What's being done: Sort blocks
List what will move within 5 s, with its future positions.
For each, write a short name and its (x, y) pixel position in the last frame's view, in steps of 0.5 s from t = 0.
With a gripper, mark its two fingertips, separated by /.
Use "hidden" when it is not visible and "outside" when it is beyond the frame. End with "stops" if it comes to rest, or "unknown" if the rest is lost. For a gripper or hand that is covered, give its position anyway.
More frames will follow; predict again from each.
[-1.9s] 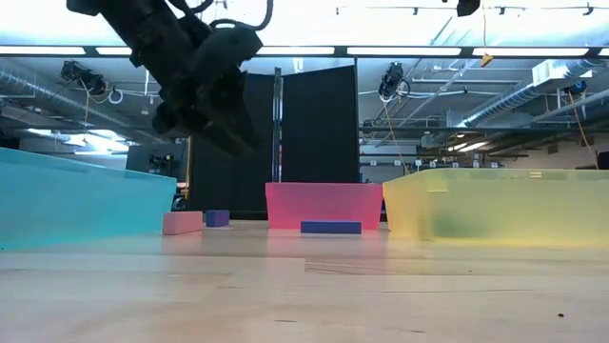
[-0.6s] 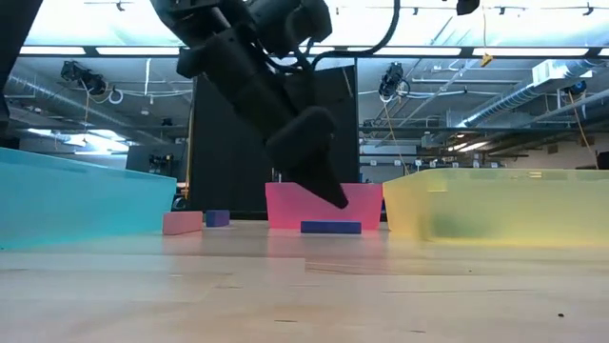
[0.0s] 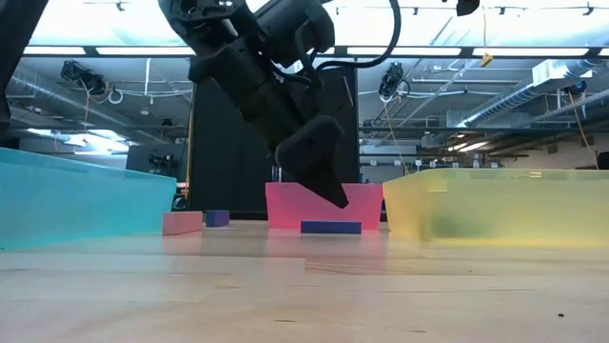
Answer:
long purple block: (330, 227) (330, 227) (330, 227) (330, 227) (330, 227) (331, 227) (332, 228) (335, 228) (343, 223) (347, 216) (329, 197)
robot's left gripper: (336, 199)/(344, 206) (333, 201)/(341, 208) (332, 205)/(337, 212) (328, 209)/(333, 216) (327, 210)/(332, 217) (324, 217)/(329, 224) (327, 229)/(333, 236) (327, 233)/(331, 236) (330, 233)/(334, 237) (346, 217)/(351, 220) (354, 175)/(359, 177)

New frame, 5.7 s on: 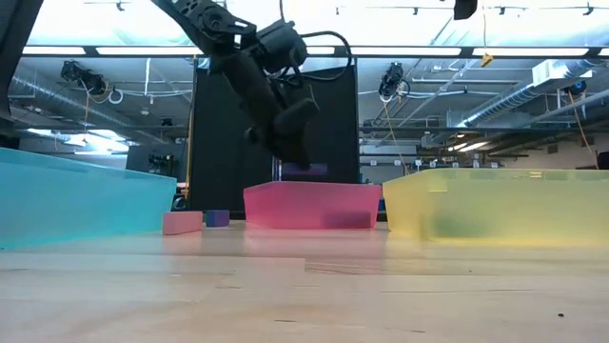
long purple block: (304, 170) (304, 186) (304, 203) (304, 220) stops
robot's left gripper: (300, 168)/(308, 168) (298, 100)/(310, 91) (253, 63)/(254, 35) outside outside (224, 24)/outside (211, 20)/outside (207, 26)/(207, 3) stops
robot's right gripper: outside outside (380, 4)/(400, 12) outside/(368, 2) (289, 89)/(304, 103) (399, 88)/(416, 91) (393, 146)/(413, 148) (394, 180)/(417, 177) (394, 196)/(418, 193) (396, 203)/(412, 200) (398, 201)/(407, 200)

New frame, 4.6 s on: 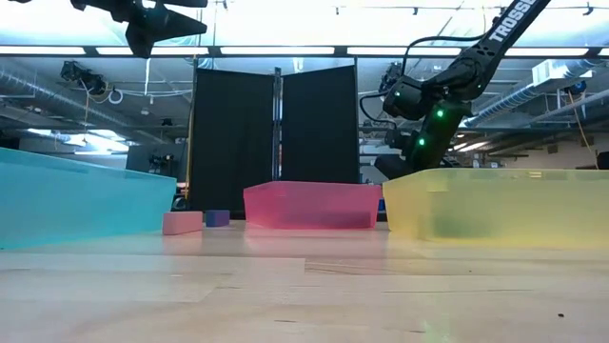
long red block: hidden (393, 174) (331, 134) (220, 82) (106, 92) hidden hidden hidden hidden hidden hidden
robot's left gripper: (206, 28)/(207, 4) (206, 28)/(207, 4) (207, 27)/(208, 2) (210, 6)/outside (208, 5)/outside (208, 7)/outside (217, 88)/(228, 73) (204, 158)/(220, 154) (198, 200)/(215, 200) (193, 219)/(209, 221) (198, 222)/(208, 223)
robot's right gripper: (398, 203)/(411, 201) (395, 197)/(404, 197) (333, 94)/(340, 100) (213, 56)/(222, 70) (92, 67)/(116, 92) (216, 79)/(238, 102) (376, 48)/(393, 67) (387, 34)/(403, 56) (381, 44)/(396, 68) stops

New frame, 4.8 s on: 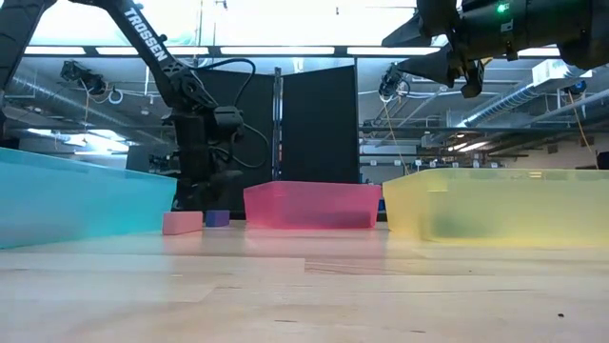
green block: hidden hidden hidden hidden (488, 216) (568, 234) stops
robot's left gripper: (195, 221)/(211, 223) (198, 219)/(205, 221) (252, 144)/(259, 141) (377, 134)/(385, 127) (410, 160)/(439, 140) (334, 102)/(353, 84) (236, 95)/(249, 78) (210, 63)/(219, 41) (202, 53)/(208, 28) (204, 45)/(209, 19) (213, 53)/(219, 28)
robot's right gripper: (380, 45)/(396, 67) (380, 44)/(396, 67) (384, 26)/(398, 50) outside outside outside outside (301, 34)/(320, 52) (290, 82)/(310, 90) (413, 146)/(438, 149) (431, 199)/(460, 199)

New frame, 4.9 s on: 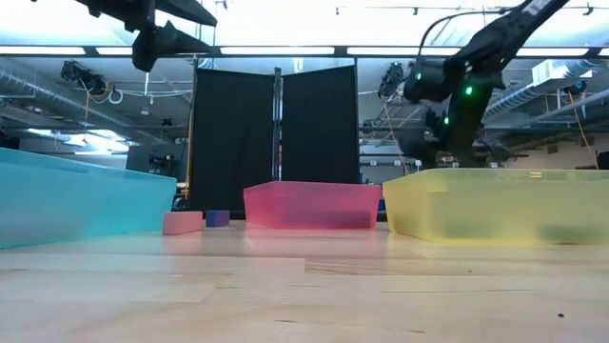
robot's left gripper: (211, 49)/(217, 24) (213, 56)/(220, 32) (213, 56)/(219, 32) (213, 60)/(219, 35) (219, 111)/(232, 96) (182, 161)/(199, 158) (174, 162)/(180, 167) (180, 190)/(171, 197) (170, 202)/(158, 208) (170, 215)/(158, 220) (163, 221)/(158, 223)
robot's right gripper: (427, 187)/(454, 189) (439, 224)/(471, 223) (439, 225)/(451, 225) (410, 193)/(422, 195) (311, 117)/(319, 124) (281, 107)/(304, 126) (276, 60)/(295, 82) (269, 49)/(288, 72) stops

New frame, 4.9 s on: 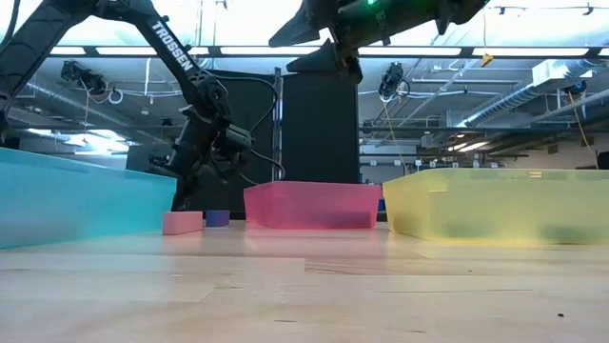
long red block: hidden (168, 213) (161, 144) (82, 121) hidden hidden hidden hidden hidden hidden hidden
robot's left gripper: (166, 220)/(158, 223) (163, 215)/(159, 216) (167, 148)/(164, 148) (82, 112)/(74, 104) (74, 145)/(42, 131) (100, 103)/(81, 77) (154, 15)/outside outside (159, 24)/outside (163, 21)/outside (164, 21)/outside
robot's right gripper: (268, 45)/(286, 68) (268, 43)/(285, 66) (267, 40)/(284, 64) (265, 35)/(282, 59) (261, 12)/(277, 44) (262, 10)/(279, 41) (194, 78)/(222, 99) (249, 116)/(274, 120) (419, 162)/(424, 158) (454, 196)/(447, 193) (439, 179)/(435, 176)

